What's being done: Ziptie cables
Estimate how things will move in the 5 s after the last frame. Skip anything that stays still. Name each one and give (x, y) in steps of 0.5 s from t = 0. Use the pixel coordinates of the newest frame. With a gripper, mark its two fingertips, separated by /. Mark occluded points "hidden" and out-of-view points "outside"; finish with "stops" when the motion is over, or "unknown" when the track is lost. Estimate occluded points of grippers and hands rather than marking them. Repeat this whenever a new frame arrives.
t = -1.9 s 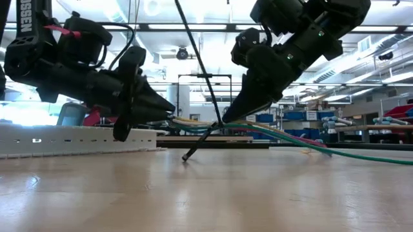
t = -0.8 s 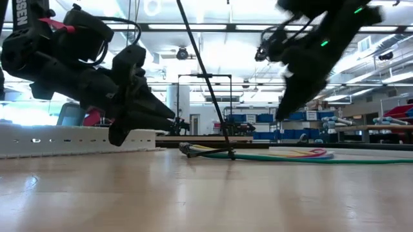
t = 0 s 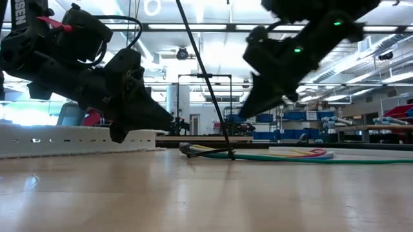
multicolored cable bundle: (274, 157) (274, 157) (273, 156) (276, 144) (280, 134) (282, 139) (284, 143) (279, 150) (275, 155) stops
black zip tie with long tail: (207, 79) (207, 79) (189, 76) (205, 68) (229, 61) (230, 62) (231, 62) (206, 79) (184, 88) (175, 79) (171, 76)
black looped zip tie: (209, 153) (209, 153) (210, 154) (227, 144) (243, 135) (242, 138) (240, 141) (233, 144) (227, 146) stops
robot's left gripper: (170, 126)/(172, 120) (168, 130)/(171, 124) (168, 131)/(170, 124) (171, 124)/(173, 117) (198, 105)/(201, 97) (211, 103)/(213, 93) (212, 103)/(214, 96) (214, 99)/(214, 97) (194, 119)/(194, 118) (194, 121)/(194, 120) (195, 122)/(195, 121)
robot's right gripper: (240, 115)/(243, 116) (208, 129)/(213, 130) (208, 160)/(212, 159) (218, 149)/(218, 149) (218, 109)/(218, 109) (217, 109)/(217, 109) (218, 113)/(218, 113) (218, 114)/(219, 114) (233, 105)/(234, 107) (219, 123)/(217, 124) (203, 139)/(201, 138)

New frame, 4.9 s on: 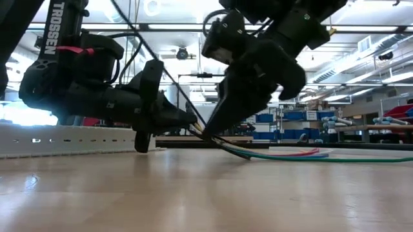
multicolored cable bundle: (272, 155) (273, 155) (272, 155) (271, 155) (271, 155) (272, 155) (268, 154) (256, 148) (244, 143) (240, 143) (242, 146)
black zip tie with long tail: (170, 75) (177, 79) (176, 73) (173, 73) (172, 73) (168, 74) (207, 76) (207, 80) (207, 83) (211, 80) (218, 74)
black looped zip tie: (226, 146) (230, 148) (230, 149) (228, 148) (228, 148) (227, 151) (237, 150) (252, 144) (267, 138) (275, 134) (276, 132)
robot's left gripper: (195, 121)/(196, 120) (196, 119)/(197, 119) (196, 123)/(196, 122) (194, 124)/(194, 123) (194, 124)/(194, 123) (194, 122)/(195, 121) (187, 125)/(188, 124) (182, 122)/(182, 121) (174, 92)/(174, 91) (157, 86)/(157, 85) (168, 95)/(169, 94)
robot's right gripper: (206, 135)/(205, 134) (207, 150)/(206, 149) (211, 144)/(211, 144) (217, 142)/(216, 142) (206, 135)/(203, 133) (215, 167)/(213, 164) (224, 149)/(224, 149) (248, 105)/(248, 105) (273, 116)/(273, 116) (274, 115)/(274, 115) (257, 111)/(257, 111)

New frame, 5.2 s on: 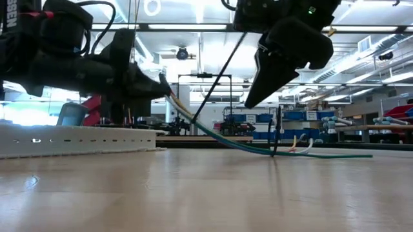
multicolored cable bundle: (243, 146) (243, 147) (243, 153) (241, 153) (237, 153) stops
black zip tie with long tail: (221, 74) (224, 75) (209, 82) (193, 86) (174, 92) (176, 89) (175, 90) (171, 91) (168, 92) stops
robot's left gripper: (170, 92)/(170, 92) (172, 91)/(174, 86) (165, 119)/(170, 113) (162, 111)/(166, 109) (155, 98)/(160, 96) (178, 58)/(184, 57) (225, 65)/(227, 61) (261, 90)/(259, 94) (280, 114)/(280, 122) (283, 118)/(285, 123) (285, 116)/(286, 117)
robot's right gripper: (248, 106)/(248, 106) (251, 108)/(251, 108) (264, 112)/(264, 112) (264, 110)/(264, 110) (259, 92)/(259, 92) (287, 78)/(287, 78) (312, 105)/(312, 105) stops

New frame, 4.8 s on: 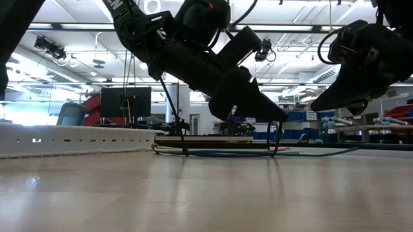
multicolored cable bundle: (237, 153) (237, 153) (251, 154) (266, 155) (277, 155) (277, 155) (277, 155) (277, 155) (276, 153) (274, 155) (273, 157)
black zip tie with long tail: (167, 93) (168, 95) (169, 93) (170, 92) (171, 91) (171, 91) (171, 91) (170, 91) (170, 91) (177, 90) (182, 90)
black looped zip tie: (276, 134) (274, 137) (276, 135) (278, 132) (280, 130) (280, 129) (281, 129) (284, 128) (288, 125) (303, 129) (313, 130)
robot's left gripper: (285, 115)/(287, 118) (284, 127)/(284, 127) (293, 64)/(293, 63) (273, 95)/(273, 95) (272, 98)/(272, 98) (272, 97)/(272, 97) (274, 94)/(274, 94) (276, 90)/(276, 90) (276, 86)/(276, 86) (274, 81)/(274, 81) (265, 57)/(265, 57)
robot's right gripper: (312, 105)/(312, 105) (312, 105)/(312, 105) (314, 104)/(314, 104) (286, 109)/(286, 109) (275, 91)/(275, 98) (266, 101)/(267, 106) (262, 102)/(262, 103) (273, 114)/(273, 114) (281, 115)/(281, 117) (301, 135)/(301, 136) (320, 146)/(319, 147)

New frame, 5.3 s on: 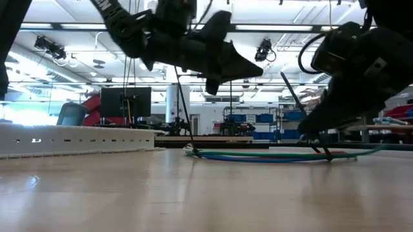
black zip tie with long tail: (181, 90) (166, 96) (163, 97) (162, 97) (162, 97) (161, 97) (160, 97) (159, 98) (157, 99) (162, 97) (164, 96)
black looped zip tie: (310, 128) (307, 127) (305, 127) (304, 126) (303, 125) (302, 124) (301, 124) (301, 123) (299, 121) (298, 120) (297, 118)
robot's left gripper: (262, 71)/(262, 71) (247, 62)/(247, 62) (246, 62)/(247, 61) (243, 79)/(243, 78) (241, 85)/(244, 80) (241, 85)/(244, 79) (241, 85)/(244, 80) (244, 94)/(248, 89) (270, 92)/(276, 86) (282, 82)/(286, 74) (283, 81)/(286, 77)
robot's right gripper: (301, 128)/(301, 129) (293, 125)/(292, 126) (289, 123)/(289, 124) (287, 119)/(287, 121) (286, 117)/(286, 118) (286, 117)/(286, 118) (286, 117)/(286, 118) (286, 117)/(285, 118) (284, 113)/(284, 114) (283, 112)/(283, 113) (282, 110)/(281, 112)

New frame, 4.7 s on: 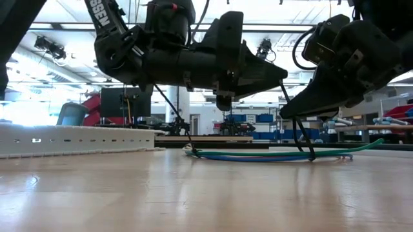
multicolored cable bundle: (273, 155) (273, 155) (271, 155) (270, 155) (268, 155) (264, 155) (264, 150) (265, 145) (271, 138) (277, 132) (280, 129)
black zip tie with long tail: (164, 96) (163, 96) (163, 96) (163, 95) (163, 96) (163, 98) (161, 99) (160, 99) (159, 100) stops
black looped zip tie: (297, 119) (296, 117) (293, 116) (292, 116) (289, 115) (285, 114) (286, 111) (288, 108) (288, 105) (285, 104) (280, 107)
robot's left gripper: (283, 80)/(287, 72) (284, 79)/(285, 79) (285, 75)/(285, 73) (284, 75)/(285, 72) (284, 71)/(284, 71) (281, 67)/(281, 67) (277, 72)/(277, 72) (272, 80)/(272, 80) (268, 55)/(268, 55) (265, 59)/(265, 59) (271, 66)/(271, 66)
robot's right gripper: (282, 112)/(282, 113) (281, 109)/(280, 111) (277, 109)/(277, 110) (277, 109)/(277, 110) (275, 109)/(275, 111) (277, 114)/(277, 115) (282, 121)/(282, 122) (287, 128)/(287, 129) (285, 118)/(283, 124) (300, 133)/(298, 137) (291, 128)/(290, 132)

